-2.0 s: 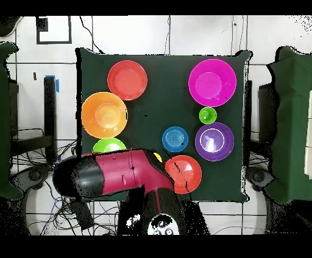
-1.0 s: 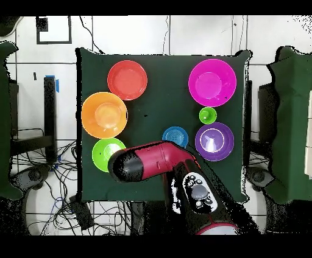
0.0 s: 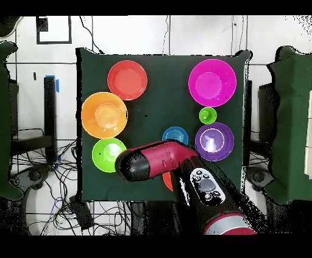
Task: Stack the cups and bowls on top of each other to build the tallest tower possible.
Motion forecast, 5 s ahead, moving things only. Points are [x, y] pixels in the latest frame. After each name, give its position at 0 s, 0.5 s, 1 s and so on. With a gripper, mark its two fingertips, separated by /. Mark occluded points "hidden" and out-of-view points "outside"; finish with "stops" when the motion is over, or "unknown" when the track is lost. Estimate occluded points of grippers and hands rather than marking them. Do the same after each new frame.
gripper: [133, 157]/[142, 153] [131, 159]/[140, 154] [127, 161]/[136, 156] [123, 161]/[131, 156] [119, 162]/[128, 158] [115, 155]/[124, 151] [113, 147]/[122, 143] [111, 139]/[120, 135] [111, 134]/[120, 130] [112, 127]/[121, 123] [112, 119]/[121, 116]

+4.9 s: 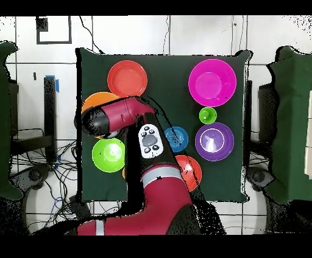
gripper: [112, 120]/[121, 117] [114, 118]/[123, 115] [126, 118]/[135, 115] [128, 118]/[136, 115] [127, 119]/[136, 115] [125, 120]/[134, 116] [123, 120]/[132, 117] [122, 122]/[131, 119] [121, 126]/[129, 122] [120, 125]/[129, 122] [122, 121]/[124, 120]

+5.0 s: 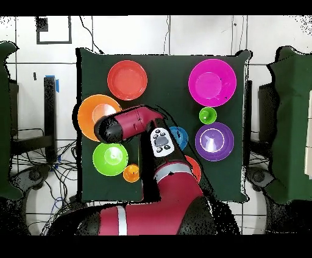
large orange bowl: [101, 118] [101, 117] [100, 118] [96, 119] [94, 120] [93, 121] [95, 124] [100, 123] [103, 122] stops
gripper: [122, 121]/[124, 120] [122, 122]/[124, 121] [120, 121]/[123, 120] [116, 120]/[117, 120] [113, 120]/[113, 120] [112, 122]/[112, 122] [113, 125]/[113, 125] [116, 126]/[116, 126] [120, 125]/[120, 125] stops

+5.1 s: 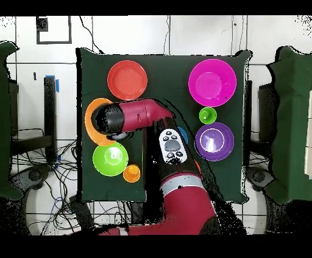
large orange bowl: [105, 122] [108, 119] [109, 116] [110, 115] [112, 117] [119, 117] [126, 118] [127, 118] [128, 118] [132, 117] [139, 116]
gripper: [123, 124]/[123, 124] [126, 117]/[126, 117] [129, 112]/[129, 112] [129, 113]/[129, 113] [130, 115]/[130, 115] [137, 114]/[137, 114] [146, 112]/[146, 112] [146, 111]/[146, 111] [147, 110]/[147, 110] [150, 110]/[150, 110] [158, 110]/[158, 110]

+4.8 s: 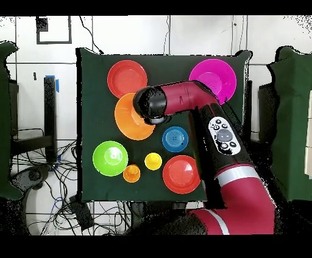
large orange bowl: [136, 116] [143, 115] [146, 115] [152, 114] [156, 114] stops
gripper: [155, 110]/[155, 110] [163, 110]/[163, 110] [167, 111]/[167, 111] [163, 115]/[173, 113] [163, 116]/[172, 115] [153, 117]/[163, 115] [145, 118]/[155, 114] [136, 128]/[146, 124] [138, 137]/[147, 132] [143, 142]/[151, 136] [152, 144]/[160, 139]

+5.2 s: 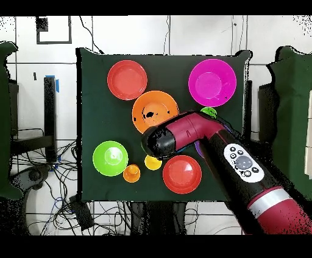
small yellow cup: [154, 161] [154, 161] [154, 161] [154, 161] hidden hidden hidden [147, 165] [147, 165] [144, 164] [141, 164]
gripper: [155, 145]/[163, 140] [154, 152]/[161, 147] [154, 155]/[161, 149] [154, 158]/[161, 152] [153, 160]/[160, 153] [153, 161]/[159, 155] [152, 161]/[157, 157] [154, 160]/[154, 160] [154, 160]/[154, 160] [149, 159]/[149, 159] [147, 158]/[147, 158]

